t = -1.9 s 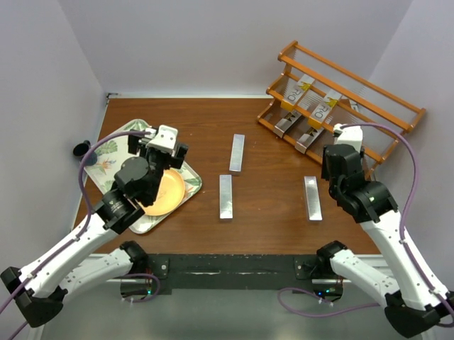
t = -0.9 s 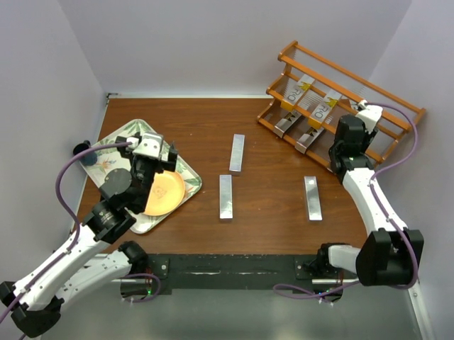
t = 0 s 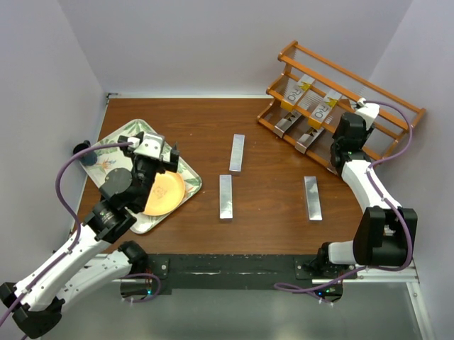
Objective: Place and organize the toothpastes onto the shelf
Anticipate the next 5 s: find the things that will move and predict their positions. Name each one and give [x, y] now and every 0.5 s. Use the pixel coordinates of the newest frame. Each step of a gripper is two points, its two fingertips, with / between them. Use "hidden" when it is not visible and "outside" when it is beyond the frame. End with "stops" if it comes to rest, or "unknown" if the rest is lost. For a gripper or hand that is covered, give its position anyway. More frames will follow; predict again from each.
plain silver toothpaste box: [312, 199] [312, 199] [312, 199] [312, 199] [312, 199] [312, 199] [310, 199] [302, 192] [282, 186] [278, 185] [278, 186]
robot's right gripper: [347, 130]/[359, 136] [345, 131]/[359, 138] [343, 133]/[356, 139] [336, 131]/[361, 142] [321, 149]/[346, 158] [307, 189]/[329, 198] [296, 200]/[318, 206] [288, 196]/[307, 199] [267, 190]/[286, 188] [273, 195]/[293, 195] [274, 197]/[290, 197]

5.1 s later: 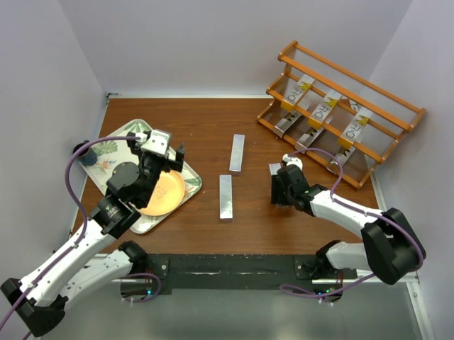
plain silver toothpaste box: [278, 186] [272, 188] [257, 144] [288, 90] hidden hidden hidden hidden hidden [323, 67] [323, 67]
robot's left gripper: [151, 131]/[182, 142] [151, 131]/[182, 141] [152, 131]/[183, 142] [154, 132]/[184, 142] [160, 133]/[189, 144] stops
robot's right gripper: [273, 197]/[288, 197] [270, 201]/[281, 199] [256, 160]/[268, 158] [278, 100]/[291, 100] [317, 77]/[329, 81] [320, 77]/[332, 81] [321, 75]/[334, 80] [315, 73]/[331, 78] [311, 71]/[327, 77] stops

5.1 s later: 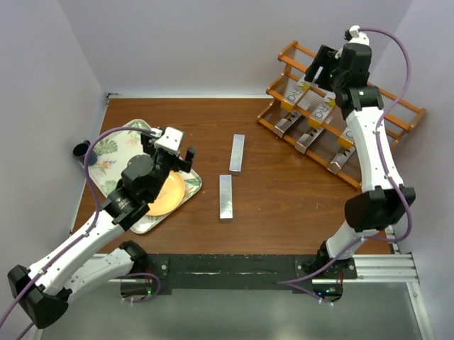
plain silver toothpaste box: [237, 154] [237, 154] [237, 154] hidden hidden [240, 156] [244, 147] [281, 126] hidden hidden hidden
robot's right gripper: [308, 71]/[328, 78] [298, 113]/[322, 117] [248, 164]/[271, 163] [225, 164]/[246, 164] [228, 161]/[243, 161] [238, 170]/[249, 169] [242, 162]/[253, 160] [276, 145]/[289, 143] [315, 119]/[329, 121] [332, 96]/[346, 100] [339, 92]/[351, 96]

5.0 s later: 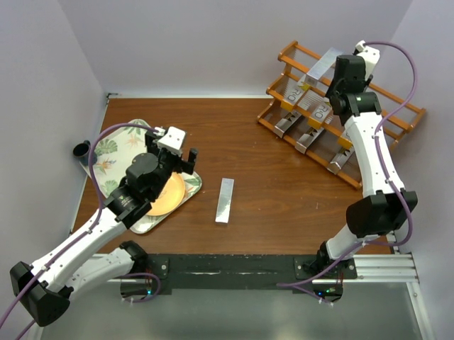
robot's right gripper: [339, 91]/[351, 96] [339, 91]/[352, 96] [339, 91]/[353, 97] [335, 86]/[352, 94] [339, 81]/[362, 92] [326, 96]/[354, 105] [262, 155]/[286, 155] [225, 201]/[250, 196] [209, 214]/[231, 210] [217, 217]/[230, 214] [227, 209]/[238, 207]

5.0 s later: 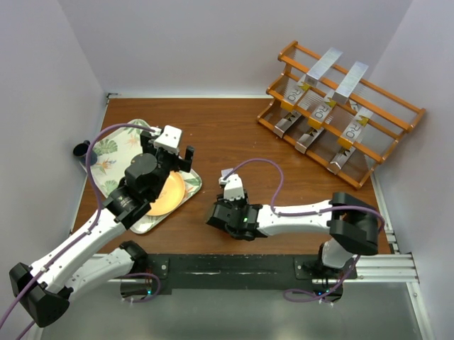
plain silver toothpaste box: [227, 193] [255, 140] [316, 93] hidden hidden hidden hidden [378, 99] stops
robot's left gripper: [162, 136]/[190, 146] [163, 136]/[191, 146] [163, 136]/[191, 146] [163, 136]/[191, 146] [162, 135]/[191, 146] [163, 135]/[191, 146] [163, 136]/[191, 146] [163, 136]/[191, 146] [148, 133]/[179, 141] [107, 142]/[141, 141] [97, 158]/[129, 152]
robot's right gripper: [228, 206]/[240, 204] [252, 159]/[265, 156] [308, 109]/[323, 111] [354, 95]/[369, 100] [368, 104]/[381, 111] [366, 107]/[378, 113] [366, 100]/[385, 110] [370, 94]/[398, 110] [377, 119]/[409, 135] [370, 163]/[403, 176] [361, 168]/[393, 180]

